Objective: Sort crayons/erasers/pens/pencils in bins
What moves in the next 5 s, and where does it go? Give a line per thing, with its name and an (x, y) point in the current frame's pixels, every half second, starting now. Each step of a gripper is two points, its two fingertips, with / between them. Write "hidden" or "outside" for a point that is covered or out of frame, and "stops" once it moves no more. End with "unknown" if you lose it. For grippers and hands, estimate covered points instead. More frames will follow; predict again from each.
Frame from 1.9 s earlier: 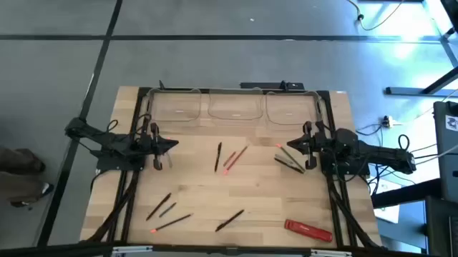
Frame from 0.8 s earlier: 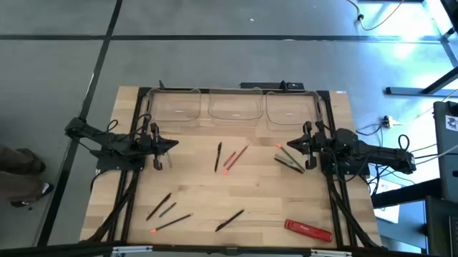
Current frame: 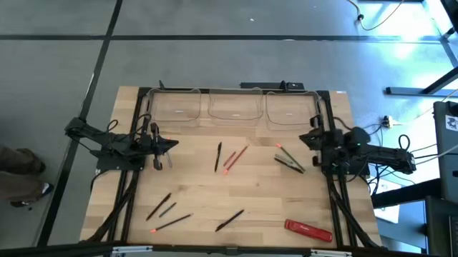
robot's left gripper: (179, 143)/(179, 143) (179, 143)/(179, 143) (179, 143)/(179, 143) (168, 130)/(168, 130) (179, 135)/(179, 135) stops
robot's right gripper: (300, 136)/(300, 135) (295, 126)/(295, 126) (290, 137)/(290, 137) (286, 140)/(286, 140) (285, 146)/(286, 146) (280, 146)/(284, 142) (276, 146)/(279, 143) (277, 146)/(280, 142) (279, 147)/(282, 144) (280, 148)/(282, 145) (279, 149)/(281, 148)

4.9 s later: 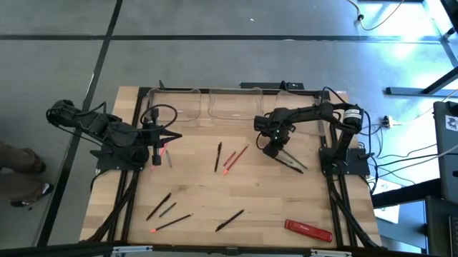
green pencil with orange eraser: (292, 157) (293, 156) (295, 156) (293, 150) (292, 130) (293, 112) (294, 110) (292, 114) (289, 118) stops
robot's left gripper: (182, 136)/(182, 136) (182, 136)/(182, 136) (182, 136)/(182, 136) (182, 136)/(182, 136) (182, 136)/(182, 136) (184, 122)/(184, 122) (193, 111)/(193, 111) (195, 111)/(195, 111) (197, 115)/(197, 115) (187, 123)/(187, 123) (174, 143)/(174, 143)
robot's right gripper: (279, 149)/(281, 148) (280, 149)/(281, 148) (282, 150)/(283, 149) (279, 145)/(279, 143) (274, 124)/(275, 123) (280, 104)/(281, 103) (282, 106)/(282, 105) (282, 109)/(283, 104) (271, 103)/(273, 97) (267, 129)/(266, 122) (266, 134)/(266, 127)

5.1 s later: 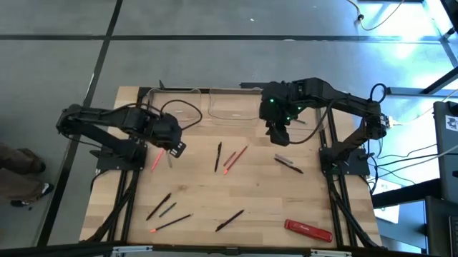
pink pencil: (161, 154) (161, 154) (161, 154) (161, 154) (161, 154) (161, 155) (166, 150) (173, 140) (180, 130) (188, 120) (196, 110)
robot's left gripper: (173, 142)/(173, 142) (168, 139)/(171, 140) (168, 144)/(172, 145) (167, 138)/(170, 139) (167, 139)/(170, 140) (168, 140)/(171, 140) (168, 140)/(169, 141) (173, 140)/(173, 140) (188, 123)/(188, 123) (204, 99)/(205, 99) (209, 90)/(209, 91)
robot's right gripper: (266, 134)/(266, 127) (266, 134)/(266, 127) (266, 134)/(266, 127) (266, 134)/(266, 127) (266, 134)/(266, 127) (266, 134)/(266, 127) (266, 134)/(266, 127) (266, 134)/(266, 127) (265, 133)/(265, 126) (245, 119)/(245, 111) (219, 113)/(220, 105)

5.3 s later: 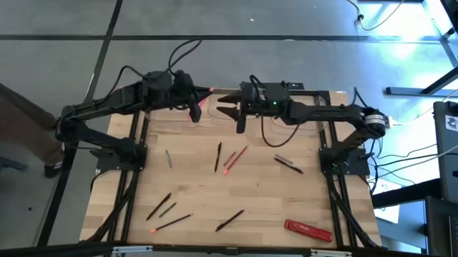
pink pencil: (200, 104) (201, 104) (202, 104) (203, 104) (203, 104) (203, 104) (203, 104) (203, 105) (211, 101) (237, 97) (273, 97)
robot's left gripper: (211, 91)/(212, 92) (213, 93)/(213, 93) (213, 92)/(213, 93) (213, 92)/(213, 92) (213, 92)/(213, 92) (213, 92)/(213, 93) (213, 92)/(213, 93) (211, 93)/(213, 98) (196, 94)/(199, 100) (190, 97)/(192, 103) (195, 105)/(197, 111)
robot's right gripper: (216, 107)/(217, 100) (206, 114)/(206, 107) (202, 107)/(202, 100) (202, 106)/(202, 100) (203, 102)/(203, 98) (203, 101)/(203, 99) (203, 101)/(203, 99) (203, 103)/(203, 101) (205, 100)/(206, 99) (241, 96)/(242, 95) (274, 102)/(275, 101)

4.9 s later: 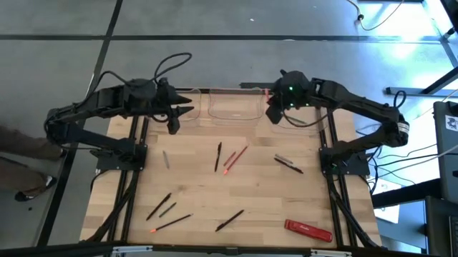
pink pencil: (268, 96) (287, 97) (293, 105) (294, 113) stops
robot's left gripper: (192, 102)/(194, 108) (204, 107)/(206, 112) (207, 104)/(209, 110) (207, 104)/(209, 110) (207, 104)/(209, 110) (202, 107)/(205, 113) (176, 128)/(180, 130) (168, 152)/(174, 153) (169, 161)/(174, 161) (165, 159)/(170, 159) (166, 160)/(170, 159)
robot's right gripper: (268, 102)/(269, 101) (289, 99)/(290, 98) (292, 102)/(293, 101) (293, 112)/(294, 111) (292, 112)/(293, 110) (291, 110)/(293, 106) (282, 96)/(284, 91) (269, 107)/(269, 101) (263, 122)/(262, 115) stops

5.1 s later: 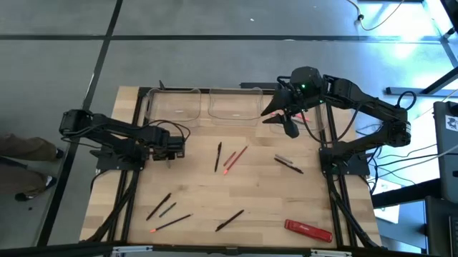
gray crayon: (167, 159) hidden hidden hidden (215, 109) (223, 104) (224, 107) stops
robot's left gripper: (166, 160)/(170, 159) (168, 159)/(168, 159) (179, 156)/(179, 156) (201, 137)/(201, 137) (217, 109)/(217, 109) (227, 102)/(227, 102) (226, 107)/(226, 107) (225, 105)/(226, 107) (225, 102)/(226, 105) (200, 129)/(202, 132) (175, 173)/(178, 176)
robot's right gripper: (262, 122)/(261, 116) (262, 122)/(261, 116) (262, 122)/(261, 116) (262, 123)/(261, 116) (263, 123)/(261, 116) (263, 123)/(261, 116) (262, 117)/(262, 110) (262, 117)/(262, 110) (262, 117)/(262, 110) (264, 119)/(263, 112) (268, 137)/(265, 131)

